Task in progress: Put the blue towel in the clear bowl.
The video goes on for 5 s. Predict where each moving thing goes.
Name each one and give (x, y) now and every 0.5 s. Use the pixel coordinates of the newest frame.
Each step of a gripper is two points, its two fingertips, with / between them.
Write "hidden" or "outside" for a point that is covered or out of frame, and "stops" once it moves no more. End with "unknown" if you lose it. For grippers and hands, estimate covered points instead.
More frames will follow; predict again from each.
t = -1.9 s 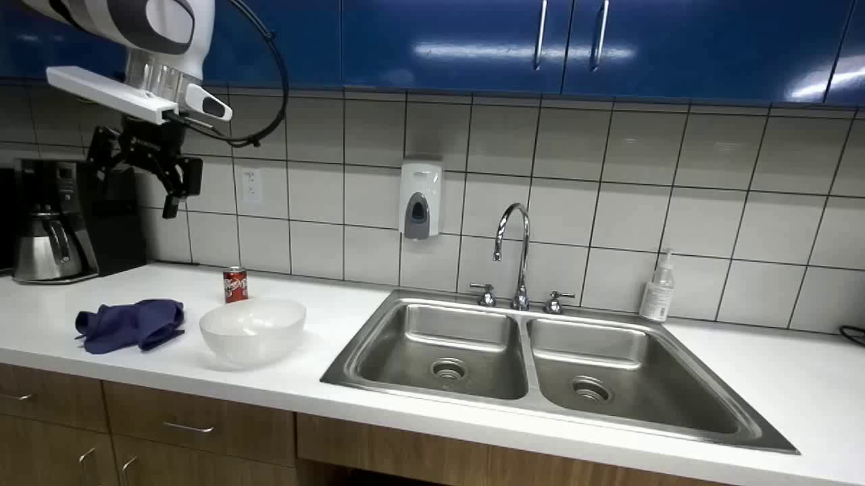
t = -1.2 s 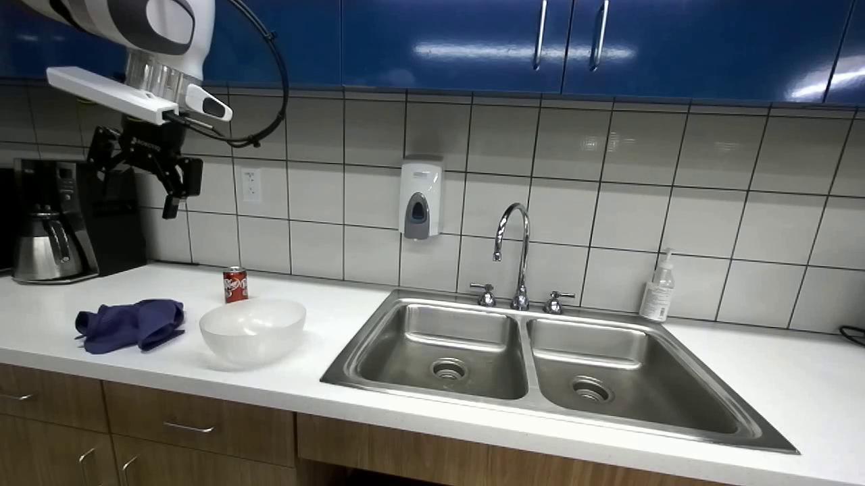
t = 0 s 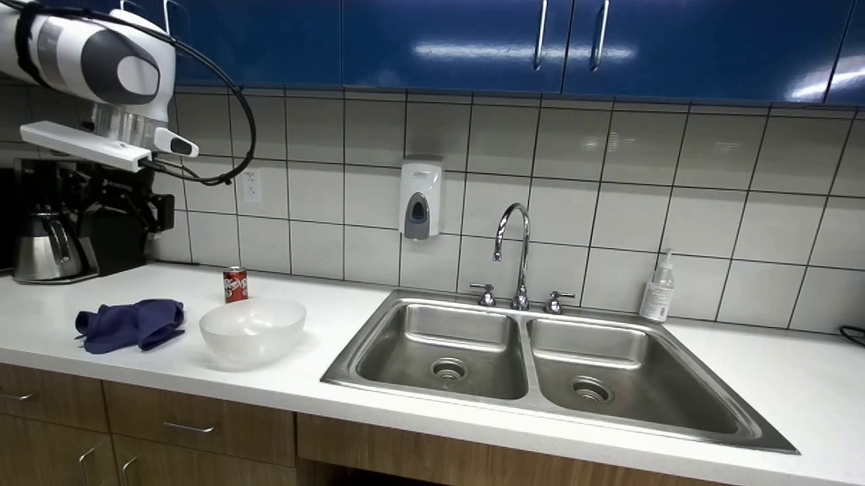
gripper: (145, 251)/(86, 238) (146, 268)/(86, 261) (149, 275)/(90, 274) (159, 280)/(103, 282) (159, 290)/(106, 295) (152, 305)/(100, 314) (153, 311)/(105, 322) (155, 304)/(109, 315) (153, 308)/(107, 319) (153, 315)/(106, 326) (145, 320)/(120, 326)

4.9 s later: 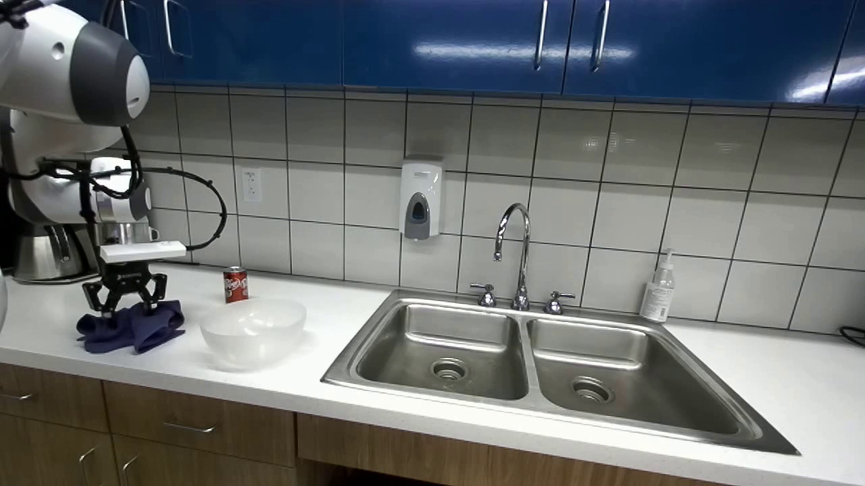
blue towel: (131, 327) (133, 326) (137, 324) (138, 308) (116, 288) (97, 276) (116, 267) (138, 257) (181, 252) (213, 253) (230, 263)
gripper: (148, 319)/(116, 327) (136, 322)/(132, 323) (143, 319)/(142, 319) (147, 285)/(145, 286) (124, 245)/(123, 245) (107, 235)/(105, 235) (114, 218)/(112, 218) (148, 212)/(146, 212) (191, 209)/(190, 209) (223, 211)/(222, 211) (249, 222)/(247, 222)

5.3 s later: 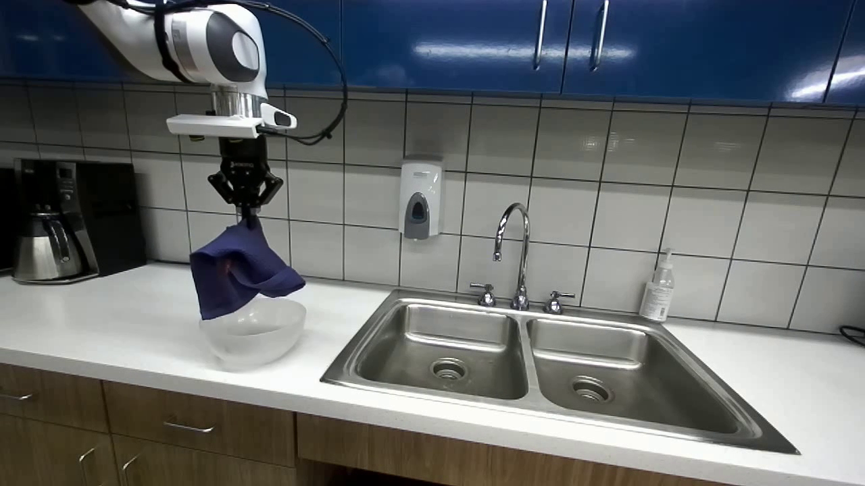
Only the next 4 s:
blue towel: (239, 269) (233, 292) (234, 301) (237, 304) (238, 310) (239, 317) (237, 324) stops
gripper: (251, 228)/(250, 228) (246, 251)/(245, 251) (246, 270)/(245, 270) (250, 270)/(249, 269) (253, 268)/(252, 268) (252, 285)/(251, 285) (262, 285)/(239, 283) (253, 263)/(213, 258) (232, 241)/(190, 234)

